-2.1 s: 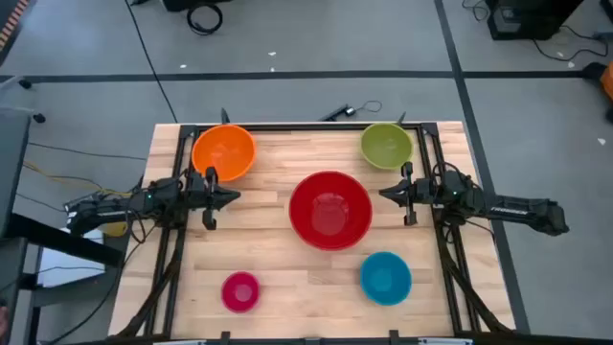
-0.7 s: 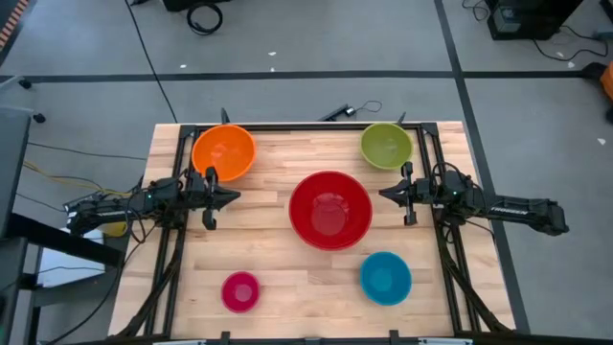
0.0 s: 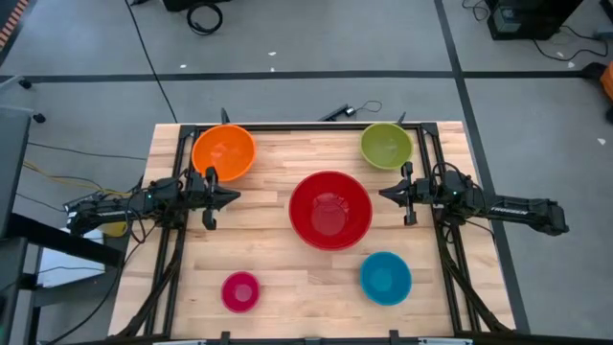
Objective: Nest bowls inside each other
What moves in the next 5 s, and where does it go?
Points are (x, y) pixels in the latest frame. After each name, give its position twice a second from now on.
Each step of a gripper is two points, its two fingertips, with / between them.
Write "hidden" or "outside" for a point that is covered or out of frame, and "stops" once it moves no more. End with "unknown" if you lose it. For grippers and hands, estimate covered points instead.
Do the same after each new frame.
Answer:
robot's left gripper: (240, 195)/(240, 196) (240, 195)/(240, 196) (233, 178)/(233, 179) (232, 166)/(232, 167) (240, 158)/(240, 159) (239, 148)/(239, 148) (244, 156)/(250, 160) (244, 153)/(251, 159) (244, 155)/(251, 160) (240, 160)/(247, 166) (239, 160)/(247, 166)
robot's right gripper: (379, 193)/(379, 191) (379, 193)/(379, 191) (379, 192)/(379, 190) (385, 165)/(385, 164) (388, 137)/(388, 138) (355, 112)/(356, 112) (323, 127)/(324, 127) (313, 129)/(313, 129) (309, 135)/(311, 134) (337, 121)/(341, 121) (354, 121)/(359, 121)

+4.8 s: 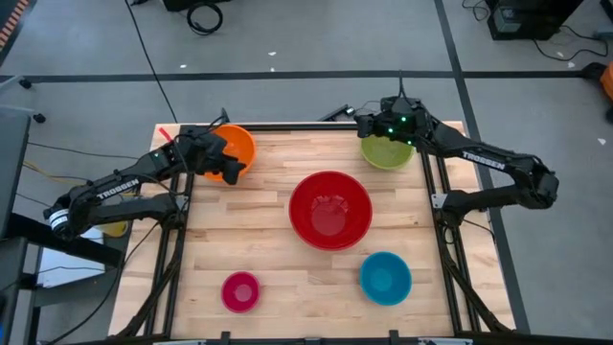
robot's left gripper: (238, 160)/(246, 165) (246, 170)/(254, 174) (258, 181)/(265, 186) (262, 171)/(268, 177) (256, 173)/(261, 181) (262, 184)/(269, 196) (260, 178)/(268, 192) (254, 164)/(262, 177) (245, 166)/(255, 177) (249, 170)/(256, 178) (244, 157)/(252, 166)
robot's right gripper: (354, 118)/(359, 118) (352, 126)/(357, 125) (353, 126)/(358, 125) (353, 126)/(358, 125) (349, 133)/(354, 131) (350, 140)/(355, 138) (350, 139)/(355, 138) (349, 141)/(354, 139) (349, 142)/(353, 140) (348, 140)/(353, 138) (313, 151)/(317, 150)

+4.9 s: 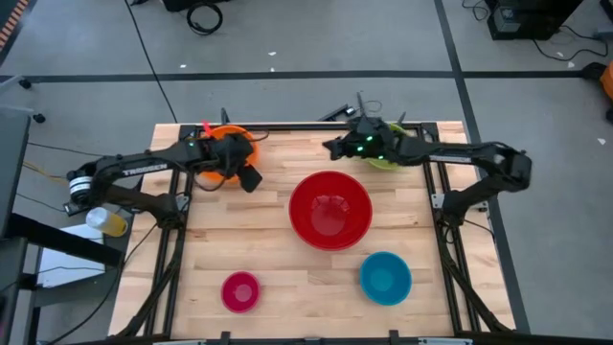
robot's left gripper: (248, 162)/(255, 170) (226, 155)/(235, 162) (225, 158)/(233, 167) (224, 160)/(230, 169) (232, 158)/(239, 167) (253, 171)/(258, 180) (253, 173)/(259, 181) (240, 162)/(247, 170) (247, 176)/(253, 184) stops
robot's right gripper: (321, 145)/(325, 144) (286, 152)/(291, 150) (263, 147)/(269, 145) (260, 151)/(267, 149) (254, 151)/(264, 148) (259, 153)/(270, 150) (259, 154)/(269, 152) (256, 159)/(266, 157) (257, 163)/(267, 161) (261, 160)/(265, 160) (266, 162)/(266, 162)

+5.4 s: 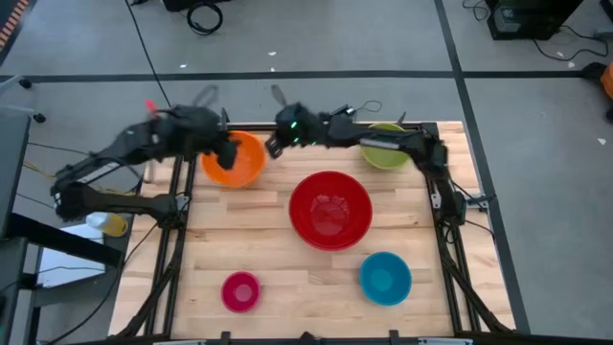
orange bowl: (233, 159) (234, 160) (236, 162) (237, 165) (238, 168) (238, 170) (238, 170) (243, 176) (257, 154) (286, 157) (321, 189)
robot's left gripper: (233, 134)/(241, 141) (226, 125)/(235, 132) (246, 169)/(254, 176) (250, 188)/(256, 196) (252, 194)/(258, 202) (256, 191)/(262, 199) (255, 190)/(260, 199) (256, 188)/(262, 196) (247, 166)/(254, 173) (240, 143)/(247, 151) (258, 145)/(265, 153)
robot's right gripper: (273, 134)/(273, 134) (304, 128)/(306, 126) (282, 154)/(289, 151) (273, 167)/(281, 165) (272, 164)/(279, 163) (261, 157)/(269, 155) (263, 166)/(270, 164) (266, 165)/(267, 165) (276, 141)/(277, 140) (310, 116)/(311, 116) (347, 158)/(347, 157)

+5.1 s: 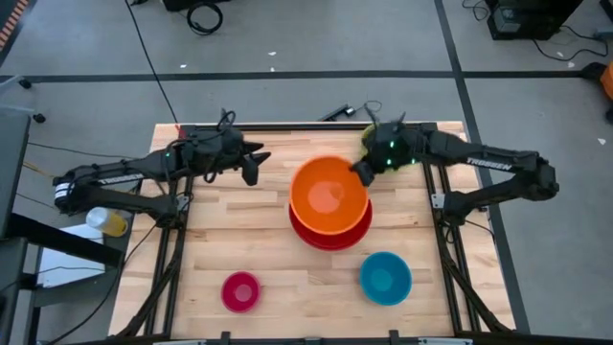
orange bowl: (329, 196) (329, 200) (330, 205) (331, 210) (331, 210) (331, 210) (334, 210) (339, 209) stops
green bowl: (386, 146) (386, 146) (386, 146) (386, 146) (380, 149) (374, 152) (363, 170) (348, 199) (343, 210) stops
blue bowl: (385, 278) (385, 278) (385, 278) (385, 278) (385, 278) (385, 278) (385, 278) (385, 278) (385, 278) (385, 278) (373, 259)
robot's left gripper: (263, 145)/(270, 153) (281, 155)/(287, 162) (284, 173)/(290, 181) (275, 198)/(280, 209) (272, 195)/(278, 205) (267, 194)/(274, 203) (267, 194)/(274, 203) (268, 197)/(274, 206) (260, 216)/(266, 226) stops
robot's right gripper: (350, 168)/(351, 167) (351, 185)/(353, 183) (346, 172)/(354, 168) (372, 168)/(382, 163) (373, 168)/(381, 162) (370, 162)/(371, 161) (332, 209)/(332, 207) (330, 239)/(336, 229) (377, 239)/(389, 227) (391, 264)/(399, 252) (390, 271)/(391, 270)

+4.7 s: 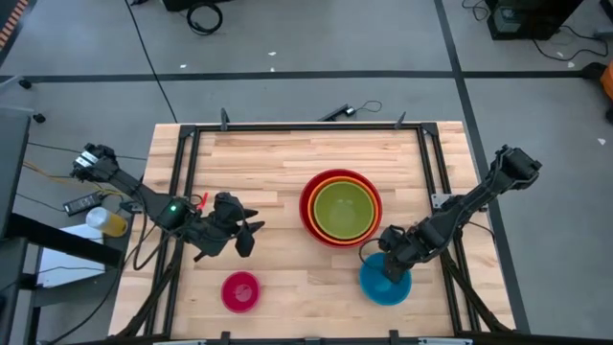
blue bowl: (385, 278) (365, 246) (345, 214) stops
small pink bowl: (240, 291) (240, 291) (240, 291) (240, 291) (240, 291) (240, 291) (240, 291) (240, 291) (240, 291) (240, 284) (245, 269)
robot's left gripper: (258, 212)/(264, 222) (259, 207)/(265, 217) (263, 202)/(270, 211) (255, 241)/(258, 251) (235, 267)/(239, 278) (239, 258)/(244, 269) (250, 234)/(256, 244) (253, 238)/(259, 248) (251, 243)/(256, 254) (246, 246)/(252, 256) (238, 241)/(245, 249)
robot's right gripper: (391, 268)/(398, 259) (375, 260)/(375, 259) (359, 200)/(362, 198) (349, 202)/(360, 195) (341, 216)/(350, 208) (292, 263)/(295, 250) (277, 292)/(271, 274) (276, 308)/(266, 291) (259, 311)/(250, 297) (260, 300)/(253, 291) (257, 283)/(256, 282)

